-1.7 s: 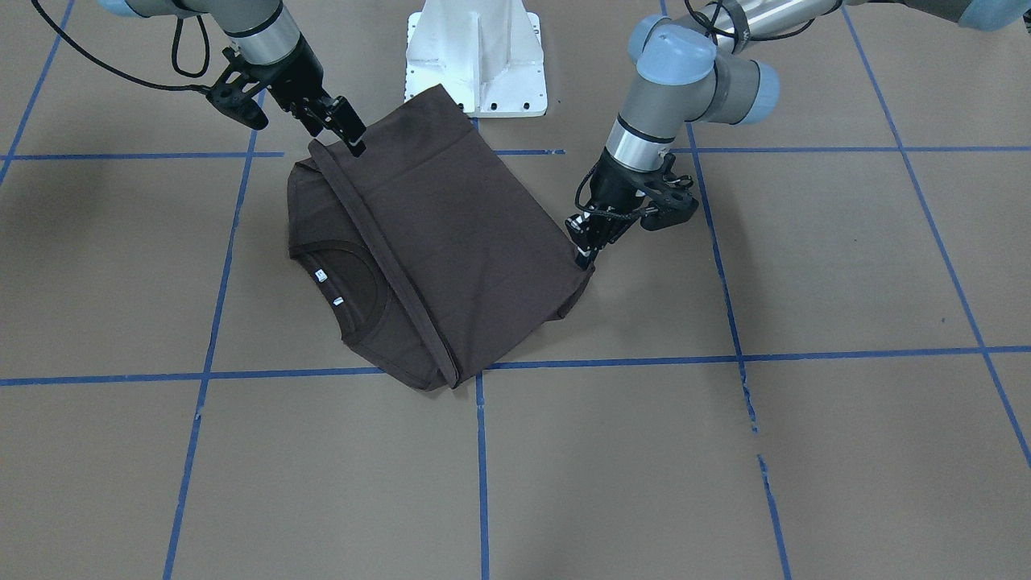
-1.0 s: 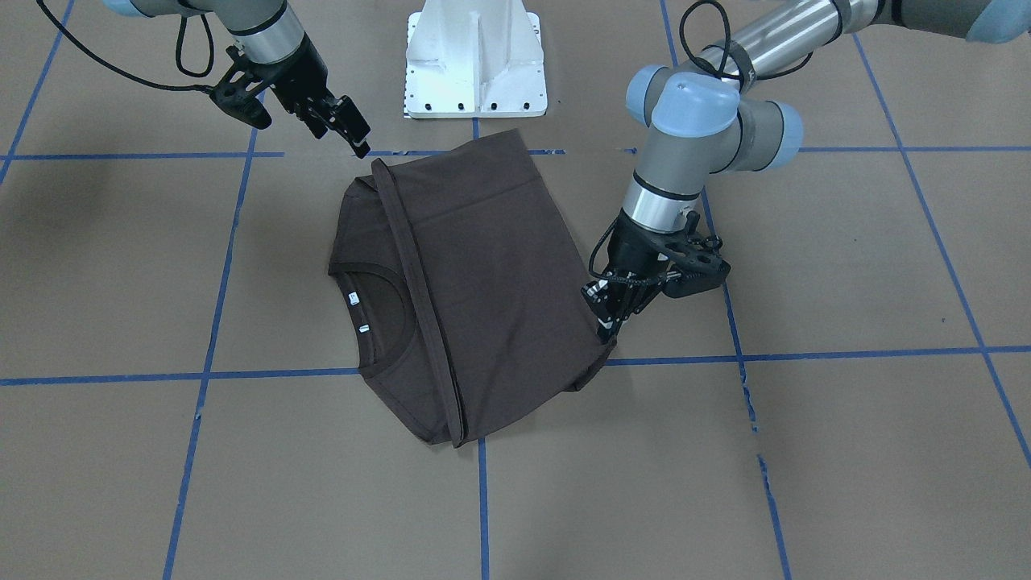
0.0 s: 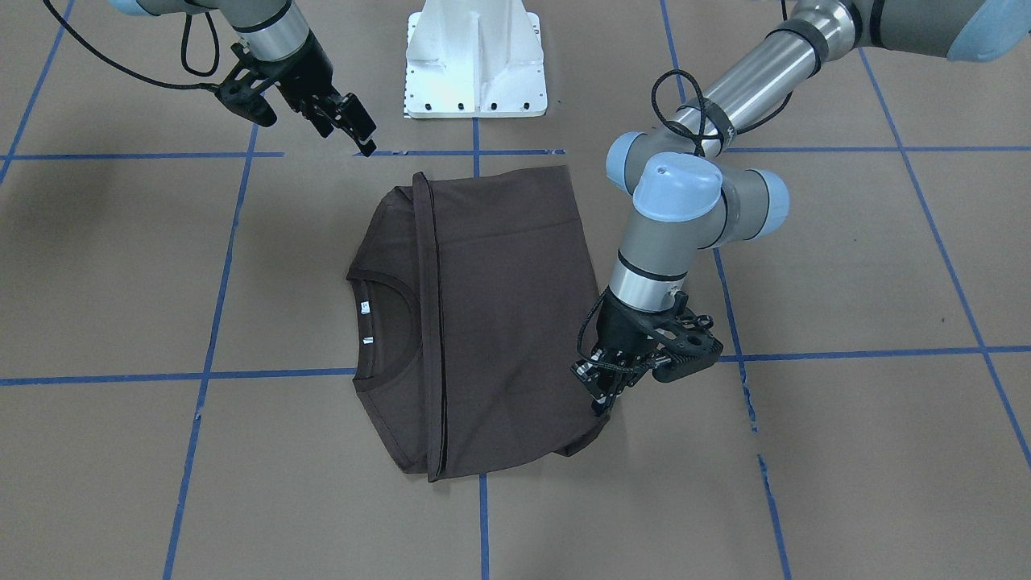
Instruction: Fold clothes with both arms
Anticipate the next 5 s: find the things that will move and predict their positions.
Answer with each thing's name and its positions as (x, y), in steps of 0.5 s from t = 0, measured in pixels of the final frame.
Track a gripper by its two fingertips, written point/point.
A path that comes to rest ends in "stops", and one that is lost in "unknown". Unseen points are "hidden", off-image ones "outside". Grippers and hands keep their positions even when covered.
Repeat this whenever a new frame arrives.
robot's left gripper: (600, 414)/(600, 414) (609, 446)/(604, 449) (633, 380)/(599, 390) (650, 335)/(616, 340) (651, 330)/(618, 337) (651, 329)/(618, 336) (649, 328)/(617, 335) (648, 327)/(615, 334) (645, 324)/(613, 331) stops
robot's right gripper: (370, 154)/(331, 137) (381, 157)/(341, 141) (418, 182)/(377, 169) (443, 201)/(397, 188) (441, 203)/(390, 193) (439, 203)/(388, 194) (423, 204)/(373, 195) (373, 200)/(320, 193) (382, 194)/(327, 187) (417, 213)/(365, 208) (390, 249)/(336, 244)

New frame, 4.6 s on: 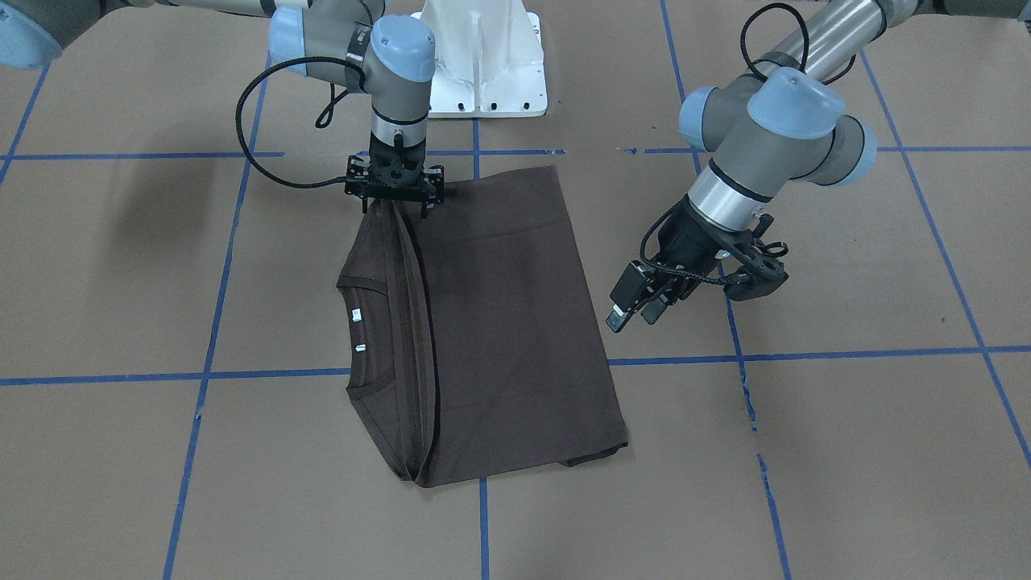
robot's left gripper: (644, 323)/(612, 329) (641, 319)/(609, 325) (637, 316)/(606, 323) (634, 312)/(603, 318) (634, 311)/(602, 317) (635, 311)/(603, 318) (634, 311)/(602, 317) (633, 310)/(602, 316) (633, 310)/(602, 316) (633, 309)/(602, 316) (624, 293)/(595, 300)
robot's right gripper: (418, 217)/(366, 212) (383, 253)/(329, 248) (348, 258)/(291, 253) (337, 254)/(279, 247) (378, 245)/(331, 231) (370, 239)/(338, 226) (363, 239)/(333, 226) (356, 237)/(336, 229) (354, 231)/(347, 228) (353, 229)/(352, 229) (360, 202)/(359, 202)

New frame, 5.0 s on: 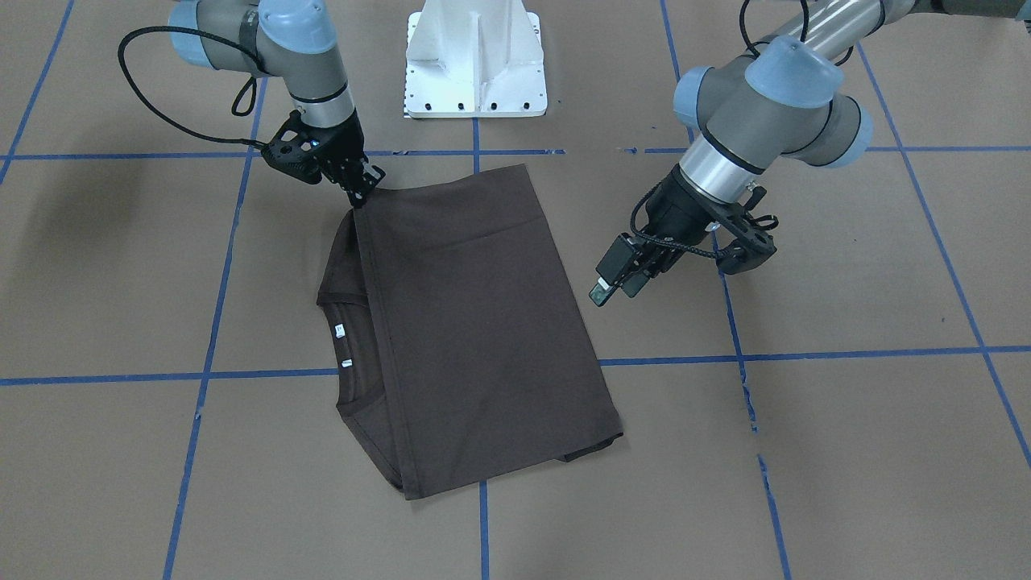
dark brown T-shirt: (462, 330) (445, 291) (437, 273) (437, 271) (437, 271) (437, 271) (438, 261) (439, 251) (440, 259) (441, 284) (442, 308)
robot's left gripper: (625, 295)/(595, 302) (612, 220)/(587, 226) (574, 151)/(551, 159) (536, 135)/(512, 145) (539, 140)/(515, 150) (538, 141)/(517, 150) (524, 141)/(522, 142) (515, 105)/(514, 105) (525, 141)/(524, 142) (543, 227)/(542, 227) (541, 292)/(540, 293)
robot's right gripper: (359, 204)/(358, 204) (372, 145)/(371, 145) (371, 130)/(370, 129) (371, 129)/(370, 129) (372, 129)/(371, 129) (372, 129)/(371, 128) (373, 128)/(372, 128) (373, 114)/(372, 114) (380, 154)/(379, 154) (366, 240)/(365, 239) (362, 294)/(361, 294)

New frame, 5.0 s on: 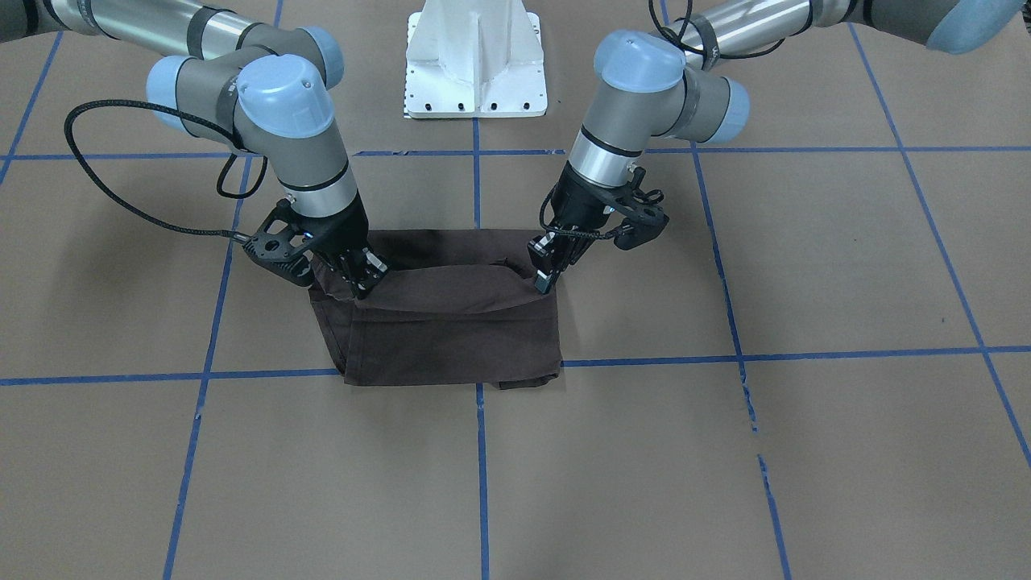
robot's left gripper: (542, 291)/(541, 292) (559, 359)/(557, 360) (590, 342)/(563, 355) (543, 308)/(533, 311) (512, 316)/(512, 316) (530, 400)/(530, 400) (570, 446)/(570, 446) (641, 350)/(641, 350) (810, 342)/(809, 342) (974, 306)/(957, 302) outside/(993, 279)
robot's right gripper: (362, 293)/(361, 292) (362, 339)/(344, 331) (379, 341)/(330, 319) (374, 323)/(322, 302) (380, 310)/(329, 290) (381, 298)/(330, 279) (377, 288)/(328, 268) (294, 316)/(239, 300) (138, 323)/(71, 322) (62, 318)/outside (23, 315)/outside

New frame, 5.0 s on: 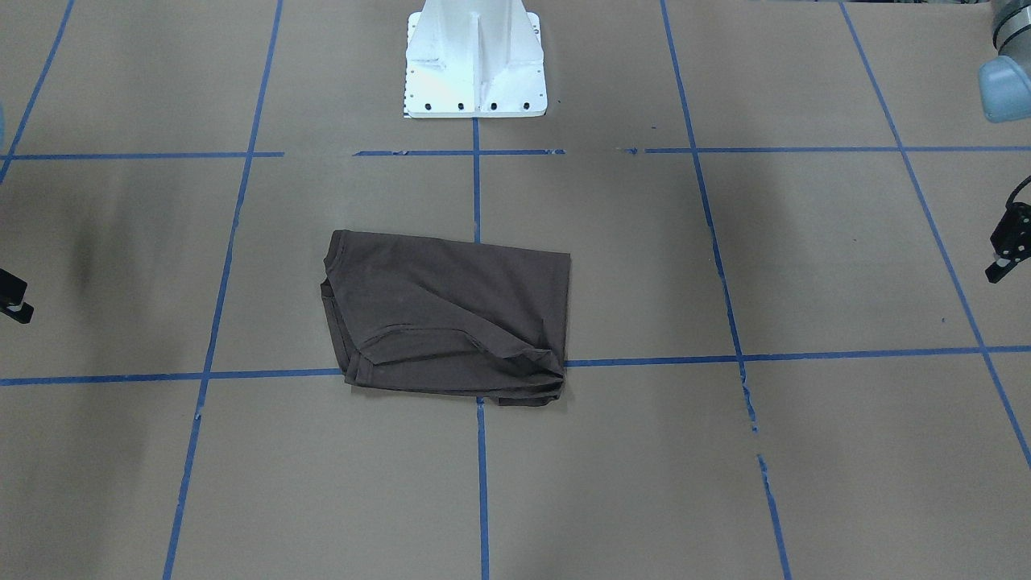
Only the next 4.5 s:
robot's left gripper: outside/(992, 279) outside/(1010, 273) outside/(1001, 258) outside/(988, 246) outside/(988, 241) outside/(987, 240) outside/(987, 241) outside/(986, 238) outside/(997, 228) outside
robot's right gripper: (25, 316)/outside outside outside outside outside outside outside outside stops

